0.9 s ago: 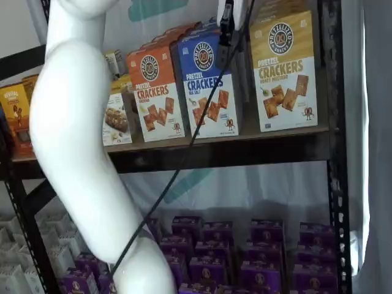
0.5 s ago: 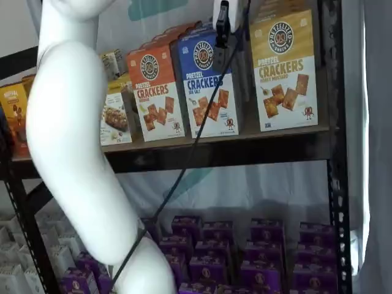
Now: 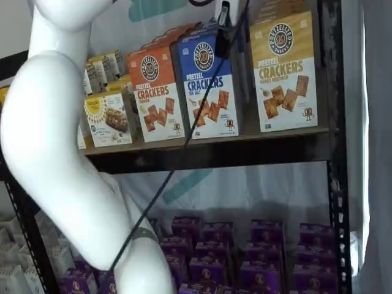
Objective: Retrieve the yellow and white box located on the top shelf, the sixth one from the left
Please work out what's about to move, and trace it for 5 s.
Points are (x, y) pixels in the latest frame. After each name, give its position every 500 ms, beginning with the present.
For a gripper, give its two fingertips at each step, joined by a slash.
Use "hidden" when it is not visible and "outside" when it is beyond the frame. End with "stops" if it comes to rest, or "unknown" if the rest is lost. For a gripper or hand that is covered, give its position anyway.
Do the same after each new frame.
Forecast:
robot gripper: (221, 58)/(240, 50) (240, 43)/(254, 39) (253, 37)/(264, 34) (256, 41)/(267, 36) (264, 40)/(272, 35) (270, 39)/(275, 34) (270, 41)/(274, 35) (270, 42)/(274, 36) (269, 44)/(273, 36) (268, 44)/(272, 37) (267, 44)/(270, 38)

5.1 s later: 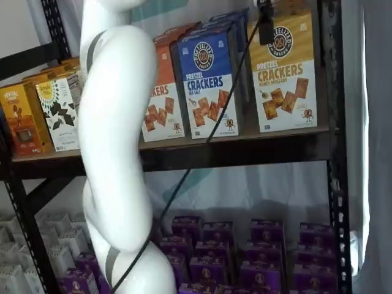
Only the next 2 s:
yellow and white pretzel crackers box: (284, 73) (281, 71) (276, 70) (262, 77) (240, 91)
robot gripper: (266, 44)/(270, 39) (265, 42)/(269, 37) (259, 39)/(263, 34) (243, 43)/(248, 38) (221, 55)/(227, 49)

